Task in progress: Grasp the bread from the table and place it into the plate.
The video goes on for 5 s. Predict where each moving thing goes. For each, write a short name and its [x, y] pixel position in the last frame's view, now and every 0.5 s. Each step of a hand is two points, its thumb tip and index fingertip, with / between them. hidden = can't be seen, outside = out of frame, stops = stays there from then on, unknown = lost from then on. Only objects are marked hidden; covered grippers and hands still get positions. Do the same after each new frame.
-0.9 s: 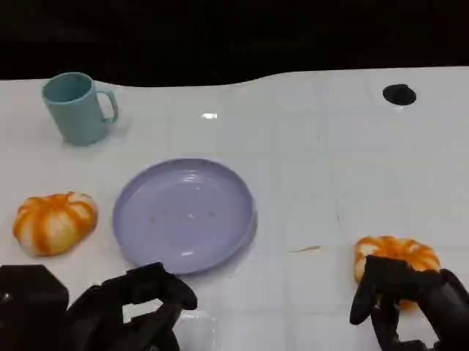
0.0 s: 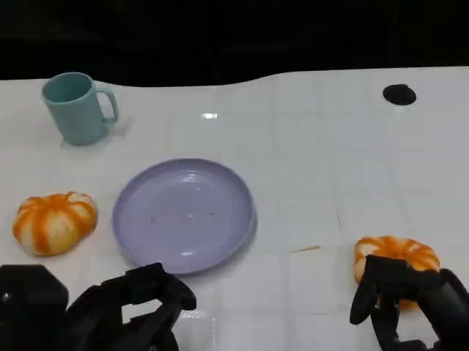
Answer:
orange-striped bread: [396, 272] [396, 272] [396, 272] [396, 272] [396, 272] [393, 267] [389, 260] [389, 250] [392, 234] [349, 215] [275, 209]
left robot hand: [176, 303]/[192, 306] [175, 303]/[192, 306] [173, 303]/[190, 306] [174, 303]/[190, 305] [174, 303]/[191, 306] [176, 302]/[192, 305] [178, 301]/[194, 303] [180, 300]/[196, 303] [180, 299]/[196, 302] [184, 298]/[201, 301] [189, 301]/[206, 304]
right robot hand: [374, 306]/[354, 322] [362, 310]/[337, 299] [372, 314]/[346, 252] [382, 322]/[354, 233] [385, 320]/[358, 238] [380, 308]/[357, 238] [372, 293]/[354, 237] [368, 279]/[353, 238] [370, 269]/[356, 236] [328, 250]/[317, 218] [256, 241]/[246, 210]

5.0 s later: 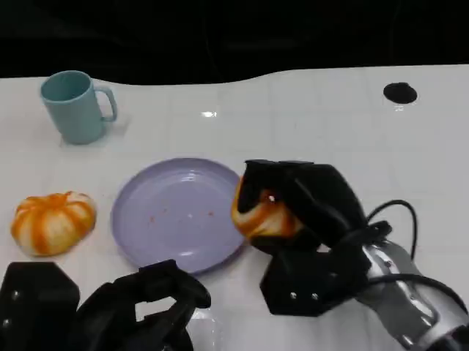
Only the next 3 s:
orange-striped bread: [270, 209] [231, 210] [197, 220] [185, 223] stops
right robot hand: [251, 241]/[242, 210] [216, 229]/[204, 188] [186, 220]/[171, 164] [181, 217]/[163, 151] [214, 242]/[187, 165] [267, 285]/[240, 238] [340, 301]/[318, 298]

